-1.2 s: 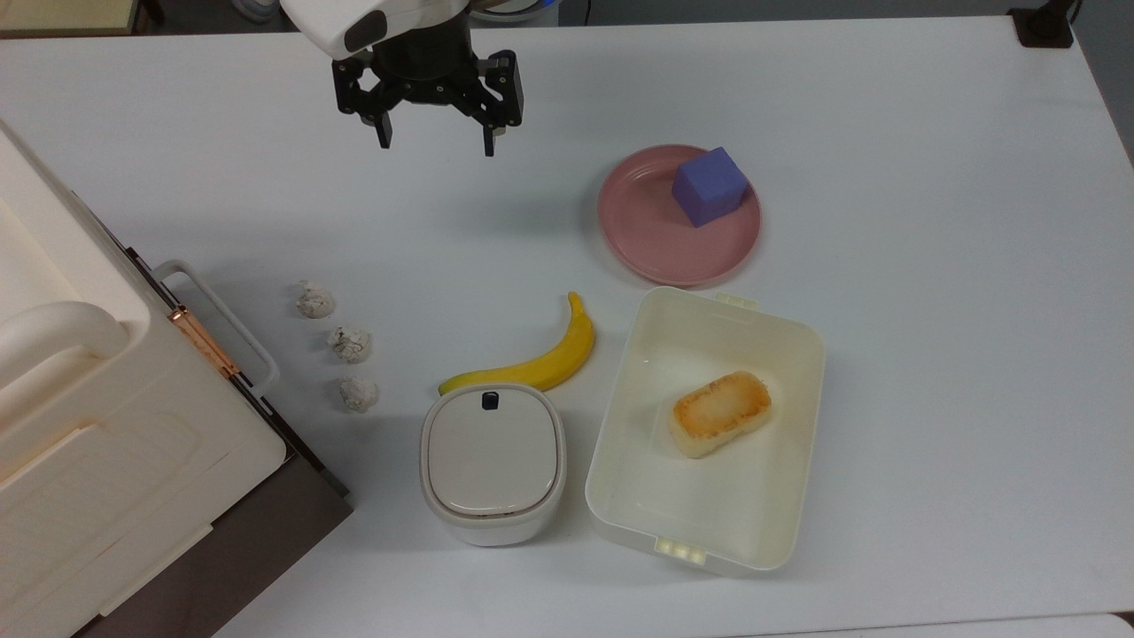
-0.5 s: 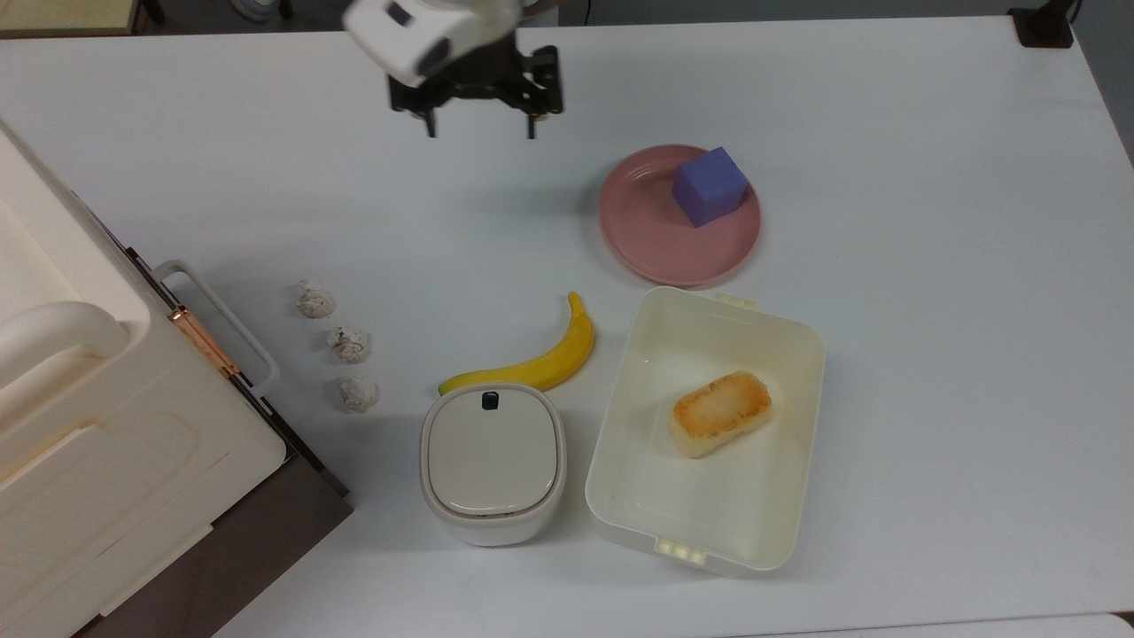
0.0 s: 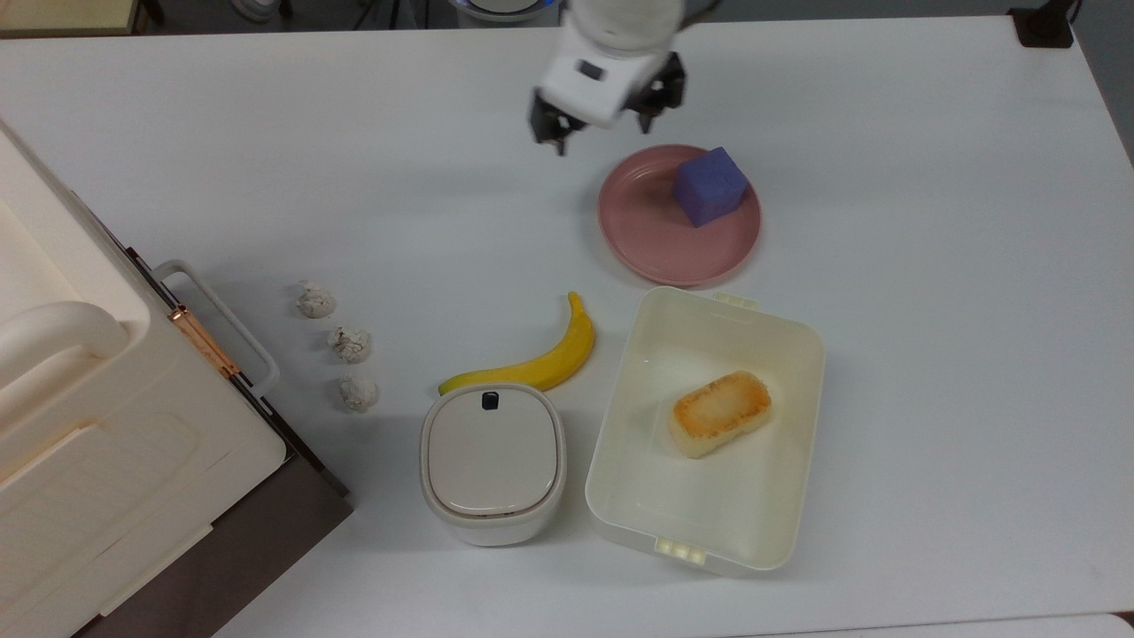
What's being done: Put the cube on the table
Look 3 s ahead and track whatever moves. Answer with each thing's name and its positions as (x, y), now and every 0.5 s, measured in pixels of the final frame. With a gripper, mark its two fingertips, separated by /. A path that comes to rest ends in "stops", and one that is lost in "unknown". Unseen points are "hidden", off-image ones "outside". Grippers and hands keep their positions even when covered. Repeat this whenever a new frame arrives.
purple cube: (711, 186) (711, 186) (714, 186) (705, 191) (579, 210) (500, 232) (493, 236)
gripper: (562, 149)/(639, 129) (652, 165)/(716, 136) (689, 188)/(745, 159) (690, 196)/(727, 179) (548, 213)/(592, 199) (458, 242)/(527, 227) (396, 170)/(486, 175)

